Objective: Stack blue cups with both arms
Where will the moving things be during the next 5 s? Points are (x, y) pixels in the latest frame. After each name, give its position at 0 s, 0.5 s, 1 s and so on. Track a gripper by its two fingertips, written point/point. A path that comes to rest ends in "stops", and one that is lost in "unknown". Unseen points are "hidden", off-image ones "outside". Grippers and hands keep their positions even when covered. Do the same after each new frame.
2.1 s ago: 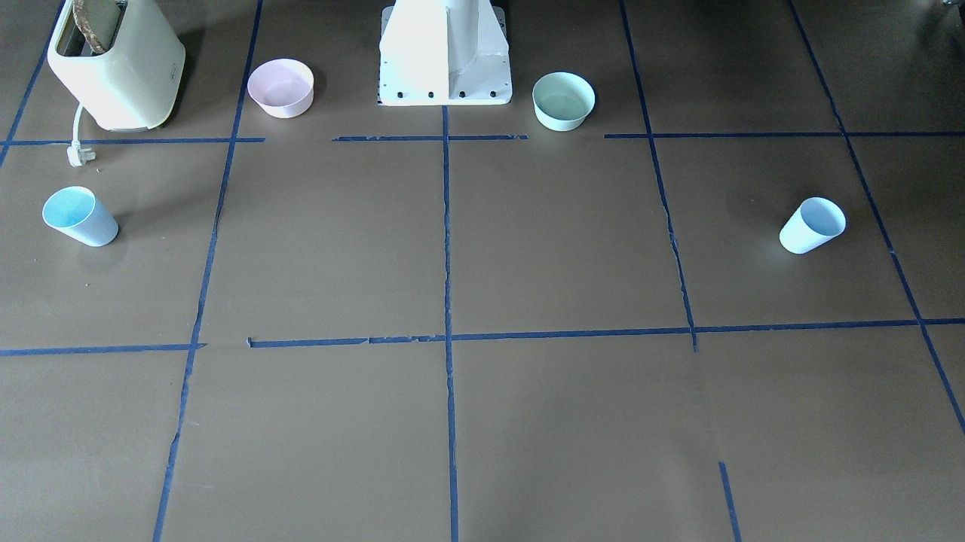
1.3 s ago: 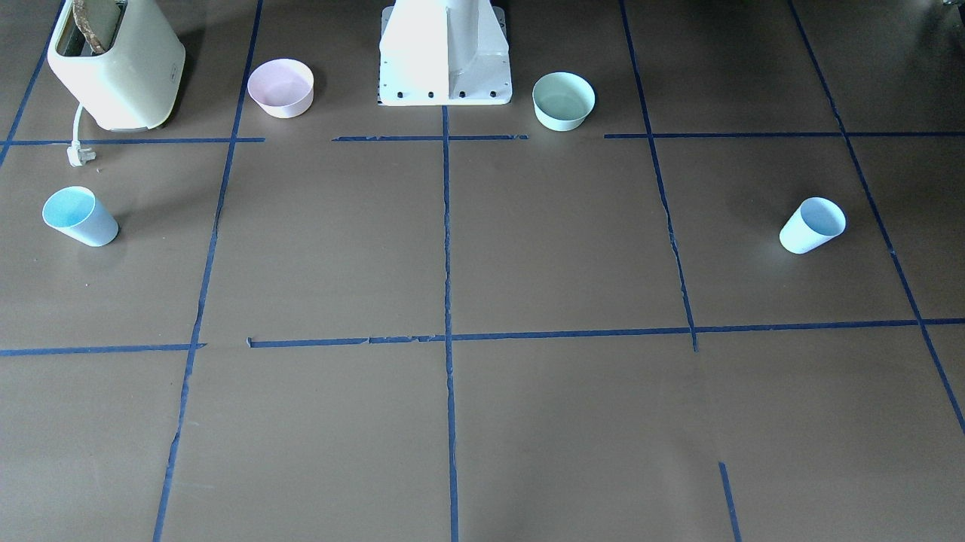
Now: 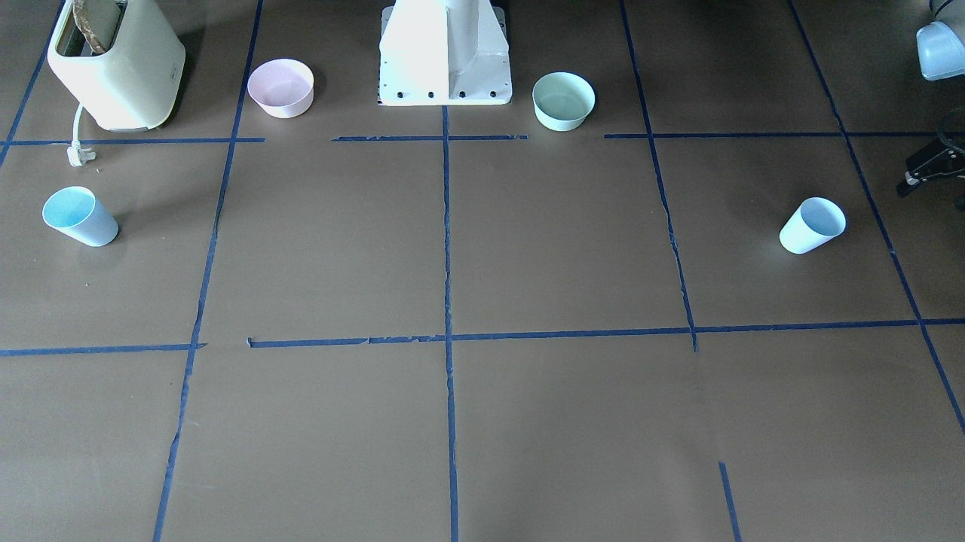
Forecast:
light blue cup: (813, 226) (813, 226) (813, 226) (809, 226) (763, 233) (650, 247) (476, 250) (448, 249) stops
right gripper: (902, 193)/(959, 206) (868, 207)/(907, 218) (834, 220)/(854, 229) (817, 229)/(826, 236) (774, 236)/(783, 242) (664, 251)/(673, 257) (481, 249)/(492, 256) (452, 247)/(463, 254) (472, 243)/(487, 252) (593, 233)/(631, 246) (715, 223)/(775, 240)

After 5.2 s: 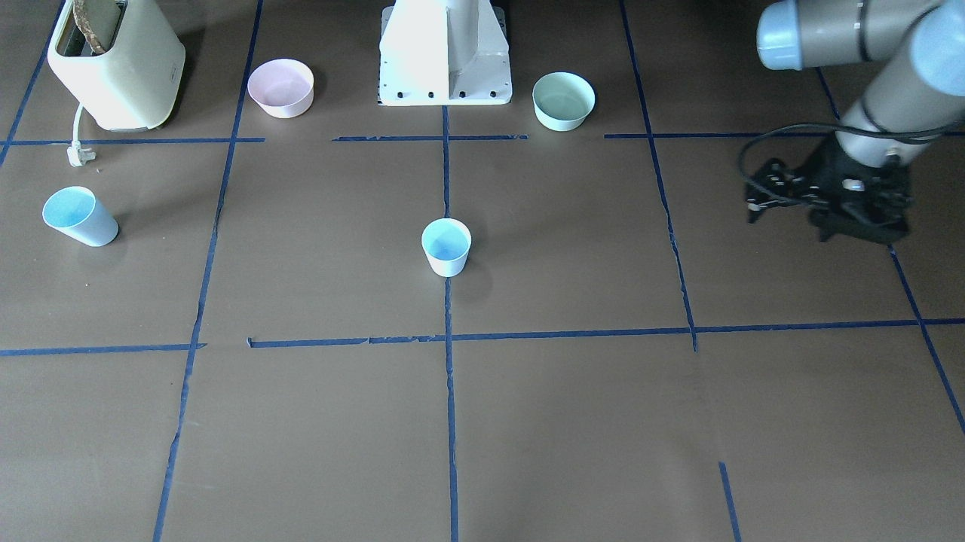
light blue cup: (80, 217) (80, 217) (80, 217) (80, 217) (80, 217) (95, 221) (114, 227) (170, 227) (309, 215) (438, 205) (442, 213)
left gripper: outside outside outside (57, 215)/(8, 214) (69, 206)/(19, 214) (84, 213)/(48, 221) (100, 222)/(81, 229) (155, 224)/(148, 230) (295, 208)/(288, 214) (424, 195)/(417, 201) (429, 199)/(421, 205)

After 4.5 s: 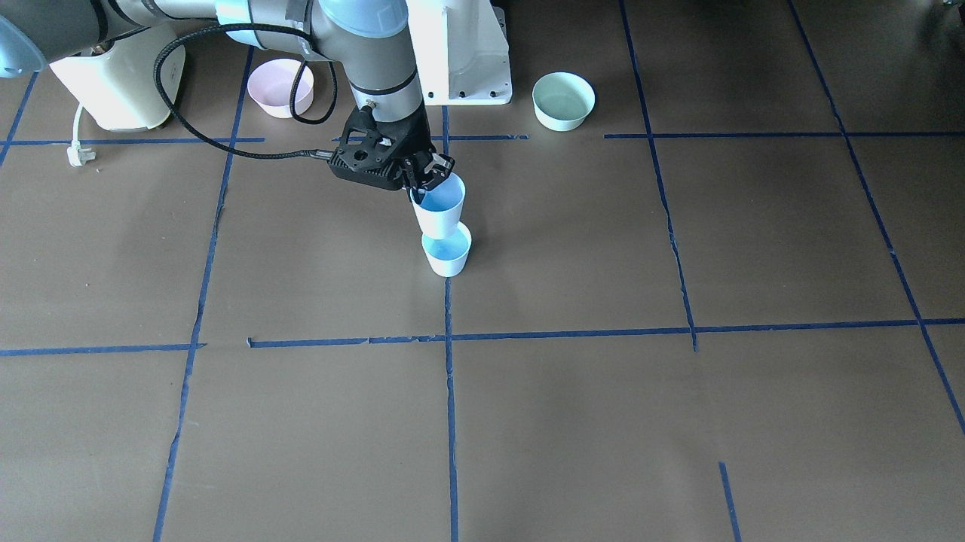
light blue cup: (437, 205) (442, 212) (447, 219) (448, 229) (447, 240) stops
left gripper: (424, 194)/(416, 200) (429, 199)/(421, 205) (433, 204)/(426, 210) (424, 216)/(402, 220) (399, 237)/(350, 235) outside outside outside outside outside outside

